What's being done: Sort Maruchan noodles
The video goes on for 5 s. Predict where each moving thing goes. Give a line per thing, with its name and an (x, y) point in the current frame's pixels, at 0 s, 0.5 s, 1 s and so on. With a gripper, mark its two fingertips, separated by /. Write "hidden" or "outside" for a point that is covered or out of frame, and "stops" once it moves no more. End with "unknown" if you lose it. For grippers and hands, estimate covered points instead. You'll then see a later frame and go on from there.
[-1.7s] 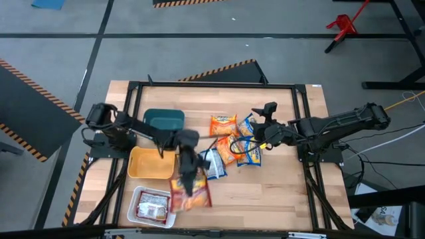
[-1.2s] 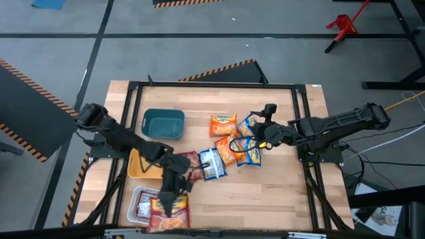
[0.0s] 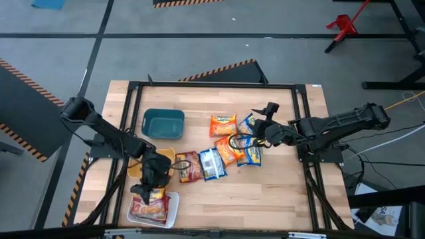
robot's left gripper: (151, 201)/(148, 205) (153, 204)/(149, 207) (156, 206)/(152, 209) (154, 207)/(149, 211) (152, 207)/(147, 212) (157, 203)/(153, 208) (156, 200)/(153, 204) (162, 191)/(159, 194) (191, 160)/(191, 165) (198, 147)/(199, 152) (199, 134)/(201, 140)
robot's right gripper: (247, 123)/(252, 110) (248, 123)/(252, 110) (248, 123)/(253, 111) (248, 123)/(253, 111) (248, 123)/(253, 111) (248, 123)/(253, 111) (248, 123)/(253, 111) (248, 123)/(253, 111) (246, 128)/(250, 116) (225, 144)/(227, 131) (205, 165)/(203, 153)

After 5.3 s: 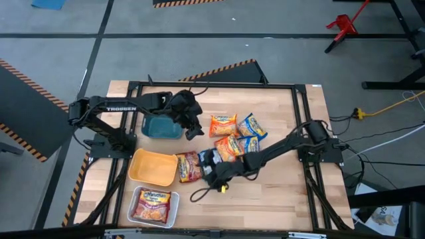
robot's right gripper: (200, 177)/(196, 166) (197, 183)/(193, 173) (198, 182)/(193, 172) (194, 176)/(191, 166) (197, 173)/(194, 165) (197, 169)/(196, 168) (203, 165)/(203, 165) (213, 168)/(213, 167) (206, 172)/(202, 157) (204, 172)/(202, 157) (203, 167)/(203, 159)

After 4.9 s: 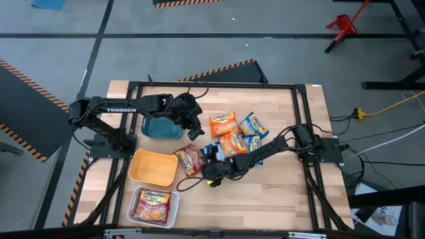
red Maruchan noodle packet: (191, 160) (191, 161) (197, 166) (209, 159) (212, 163) (211, 168) (211, 170) (212, 172) (214, 175) (214, 176) (207, 181)
robot's left gripper: (201, 128)/(205, 133) (201, 128)/(205, 133) (201, 133)/(204, 138) (205, 135)/(207, 140) (208, 144)/(208, 150) (209, 154)/(206, 162) (207, 161)/(203, 169) (211, 166)/(207, 173) (216, 176)/(211, 182) (217, 176)/(214, 181) (209, 177)/(208, 181)
robot's right gripper: (203, 167)/(203, 158) (204, 167)/(204, 166) (207, 164)/(207, 164) (214, 154)/(214, 154) (215, 158)/(215, 158) (213, 164)/(213, 164) (210, 164)/(210, 164) (209, 161)/(209, 161) (208, 161)/(208, 161) (209, 161)/(209, 160) (219, 157)/(219, 149)

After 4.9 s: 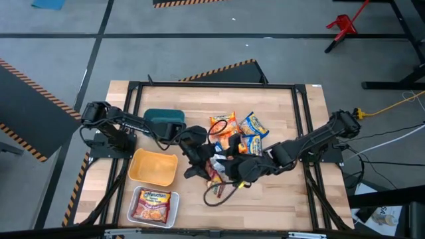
red Maruchan noodle packet: (152, 206) (152, 206) (152, 206) (151, 208) (151, 208) (151, 208) (151, 208) (159, 211) (167, 213) (172, 215) (173, 215)
red Maruchan noodle packet: (213, 178) (184, 193) (154, 202) (146, 206) (145, 207) (144, 208) (143, 209) (150, 210) (157, 210) (162, 210) (163, 210)
white plastic bin: (153, 207) (153, 207) (153, 207) (153, 207) (153, 207) (153, 208) (153, 208) (160, 210) (167, 212) (171, 214) (171, 214)
robot's left gripper: (212, 176)/(210, 181) (190, 193)/(190, 196) (149, 194)/(149, 199) (143, 193)/(143, 198) (160, 199)/(158, 205) (150, 200)/(151, 205) (137, 200)/(140, 205) (152, 208)/(154, 214) (161, 207)/(164, 212) (174, 204)/(176, 209) (183, 209)/(185, 214)
robot's right gripper: (216, 158)/(216, 152) (228, 153)/(228, 145) (229, 155)/(229, 147) (228, 152)/(228, 144) (227, 152)/(227, 144) (221, 164)/(219, 156) (218, 166)/(217, 158) (218, 164)/(216, 157) (217, 166)/(216, 158) (218, 172)/(215, 165) (216, 182)/(213, 175)

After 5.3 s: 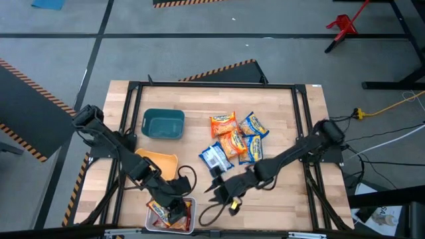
red Maruchan noodle packet: (173, 215) (173, 215) (173, 215) (172, 214) (172, 214) (166, 215) (160, 216) (149, 215) (145, 212) stops
red Maruchan noodle packet: (163, 210) (165, 210) (165, 209) (164, 208) (163, 208) (158, 209) (154, 210) (143, 209) (139, 206) stops
white plastic bin: (171, 214) (171, 214) (171, 214) (170, 214) (170, 214) (164, 215) (159, 216) (147, 214) (143, 212) stops
robot's left gripper: (188, 209)/(189, 215) (199, 190)/(200, 197) (201, 184)/(203, 191) (200, 186)/(202, 193) (199, 188)/(200, 196) (197, 190)/(198, 197) (197, 190)/(198, 198) (196, 192)/(197, 199) (190, 191)/(191, 199) (188, 180)/(190, 188) (182, 131)/(184, 138)
robot's right gripper: (208, 199)/(205, 191) (207, 208)/(204, 200) (201, 218)/(200, 210) (193, 208)/(193, 200) (194, 213)/(194, 205) (199, 213)/(199, 205) (191, 209)/(191, 201) (174, 217)/(174, 209) (176, 207)/(175, 200) (213, 179)/(211, 172) (234, 141)/(234, 134)

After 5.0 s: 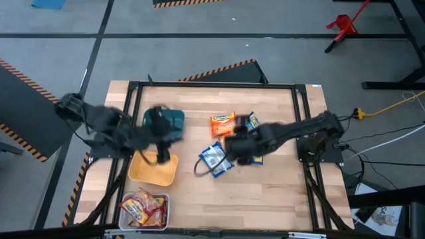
blue and white noodle packet: (216, 159) (216, 159) (216, 159) (216, 159) (216, 159) (216, 159) (216, 158) (216, 153) (219, 153) (221, 153) (207, 147)
robot's left gripper: (182, 131)/(184, 138) (186, 138)/(187, 143) (211, 149)/(212, 155) (223, 157)/(222, 166) (219, 162)/(217, 172) (218, 167)/(214, 177) (219, 164)/(215, 174) (218, 161)/(216, 168) (218, 164)/(218, 164) (220, 157)/(220, 157) (201, 146)/(201, 146)
robot's right gripper: (234, 141)/(234, 134) (253, 134)/(253, 126) (246, 150)/(246, 143) (243, 155)/(243, 145) (243, 157)/(243, 143) stops

